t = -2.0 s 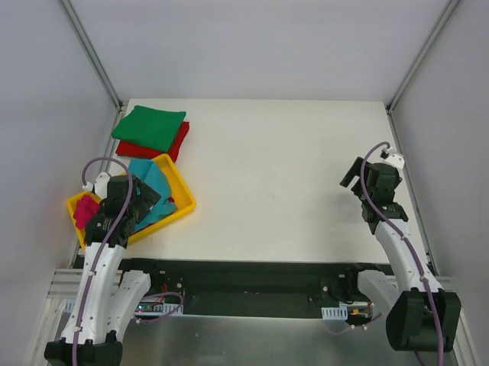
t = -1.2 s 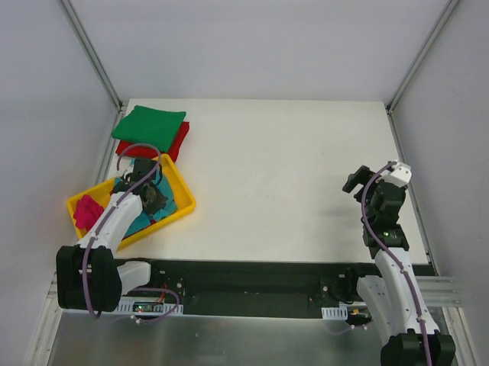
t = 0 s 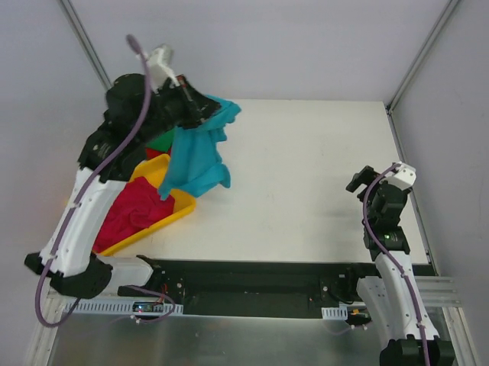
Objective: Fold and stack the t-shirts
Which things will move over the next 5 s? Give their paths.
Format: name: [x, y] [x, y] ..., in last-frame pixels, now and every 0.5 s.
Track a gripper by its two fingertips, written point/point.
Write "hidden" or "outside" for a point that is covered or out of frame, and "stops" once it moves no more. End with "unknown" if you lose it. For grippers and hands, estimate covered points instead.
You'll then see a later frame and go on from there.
teal t-shirt: [199, 149] [306, 154] [287, 198] [287, 198] [287, 198] [287, 198] [287, 199] [287, 200] [286, 199] [288, 191] [294, 175]
robot's left gripper: [221, 104]/[221, 103] [274, 126]/[279, 128] [199, 180]/[226, 177] [214, 220]/[239, 220] [226, 229]/[240, 228] [236, 224]/[236, 224] [227, 218]/[227, 218] [226, 216]/[227, 216] [226, 214]/[226, 214] [228, 184]/[228, 184] [201, 130]/[201, 130]
robot's right gripper: [357, 174]/[382, 186] [379, 178]/[401, 197] [369, 181]/[391, 199] [351, 185]/[374, 199] [346, 184]/[369, 196] [343, 185]/[366, 196] [327, 184]/[349, 196] [322, 192]/[338, 200] [326, 184]/[326, 184] [342, 160]/[342, 160] [381, 132]/[381, 132]

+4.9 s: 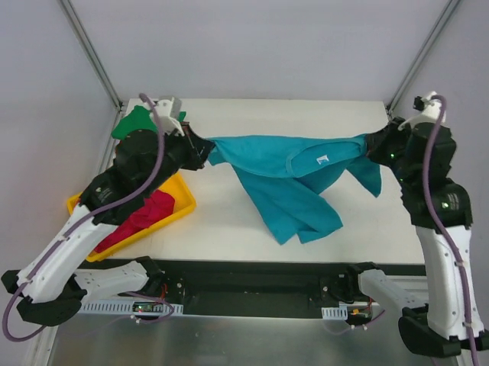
teal t-shirt: [294, 177] [294, 171] [277, 139] [277, 118] [283, 155] [293, 184] [294, 188] [293, 187] [285, 185] stops
robot's left gripper: [214, 142]/[214, 142] [177, 118]/[177, 118] [197, 55]/[197, 55] [187, 58]/[187, 58] [226, 205]/[226, 205] [222, 222]/[244, 222] [236, 188]/[261, 189] [234, 187]/[257, 184] [252, 222]/[276, 222] [253, 206]/[278, 207] [229, 196]/[253, 193]
robot's right gripper: [369, 136]/[369, 136] [400, 140]/[400, 140] [373, 79]/[373, 79] [380, 72]/[380, 72] [361, 165]/[361, 165] [359, 190]/[387, 198] [335, 198]/[361, 208] [324, 197]/[347, 207] [311, 151]/[331, 160] [320, 147]/[345, 153] [327, 218]/[348, 229]

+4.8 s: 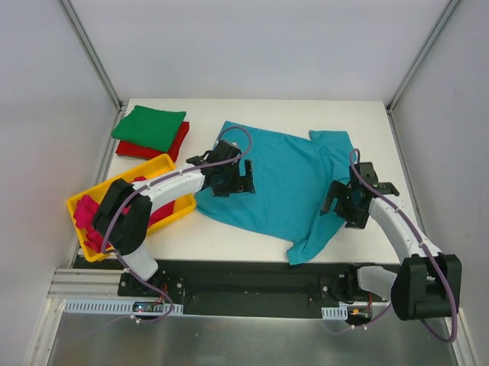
teal t-shirt: [281, 185] [282, 186] [284, 185] [287, 183] [287, 183] [288, 177] [289, 172] stops
robot's left gripper: [231, 194]/[255, 191] [222, 202]/[246, 199] [221, 204]/[245, 201] [222, 206]/[245, 203] [227, 175]/[249, 170] [225, 175]/[247, 169] [224, 165]/[246, 158] [205, 196]/[231, 191] [200, 208]/[219, 201] [204, 207]/[216, 199] [208, 207]/[212, 205]
robot's right gripper: [322, 213]/[346, 224] [333, 225]/[343, 230] [355, 218]/[356, 218] [360, 197]/[382, 208] [329, 165]/[350, 176] [326, 160]/[346, 171] [335, 146]/[356, 157] [348, 185]/[372, 199] [338, 192]/[361, 204] stops

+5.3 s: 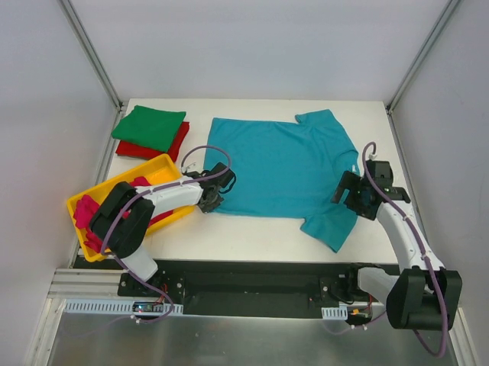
teal t-shirt: [288, 173] [289, 174] [289, 175] [287, 174] [285, 168] [286, 163] stops
robot's left gripper: [211, 207]/[211, 206] [213, 207]/[213, 207] [213, 207]/[213, 207] [213, 208]/[213, 208] [213, 194]/[213, 194] [214, 182]/[214, 182] [201, 176]/[217, 168] [207, 183]/[230, 173] [215, 184]/[238, 175] [200, 155]/[221, 143] [214, 175]/[236, 167]
robot's right gripper: [333, 200]/[356, 211] [324, 238]/[344, 247] [336, 242]/[336, 242] [339, 237]/[339, 237] [342, 203]/[342, 203] [337, 176]/[337, 176] [331, 165]/[334, 166] [314, 174]/[336, 183] [310, 184]/[332, 193] [313, 186]/[336, 194] [304, 161]/[325, 170]

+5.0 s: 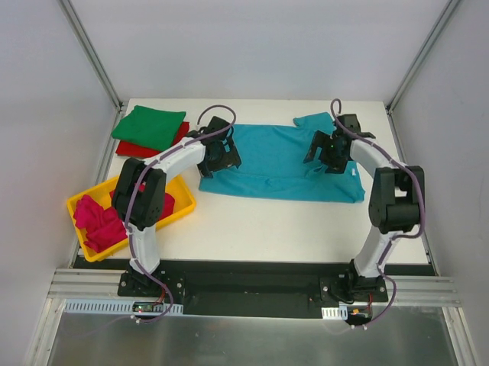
teal t-shirt: [286, 161] [285, 161] [286, 162] [295, 189] [300, 205] [300, 205] [300, 205] [298, 205] [297, 206] [296, 209] [297, 220]
robot's left gripper: [214, 175]/[237, 166] [212, 178]/[234, 169] [217, 183]/[239, 174] [222, 222]/[246, 216] [215, 222]/[241, 217] [205, 162]/[228, 156] [207, 169]/[223, 165] [215, 170]/[219, 168] [218, 170]/[218, 170] [217, 177]/[218, 177] [217, 193]/[217, 193]
robot's right gripper: [305, 162]/[325, 171] [300, 145]/[320, 154] [323, 177]/[344, 188] [340, 200]/[359, 216] [352, 204]/[373, 222] [341, 154]/[364, 163] [333, 126]/[354, 133] [324, 140]/[346, 146] [326, 149]/[330, 150] [337, 156]/[337, 156] [351, 180]/[351, 180]

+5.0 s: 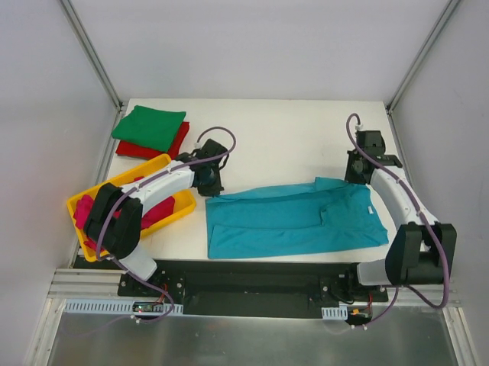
teal t-shirt: [297, 220] [297, 223] [296, 225] [295, 223] [293, 216] [284, 193] stops
robot's left gripper: [216, 194]/[217, 194] [215, 205]/[215, 205] [200, 209]/[225, 205] [218, 214]/[243, 213] [219, 228]/[244, 226] [241, 247]/[267, 248] [225, 232]/[250, 231] [212, 239]/[232, 236] [221, 236]/[231, 234] [226, 238]/[227, 237] [217, 241]/[218, 241]
robot's right gripper: [352, 180]/[352, 180] [357, 195]/[357, 195] [351, 214]/[376, 228] [327, 209]/[349, 223] [322, 193]/[342, 207] [301, 142]/[322, 149] [315, 157]/[340, 161] [271, 240]/[290, 227] [258, 265]/[268, 252] [260, 257]/[262, 254] [254, 266]/[254, 266]

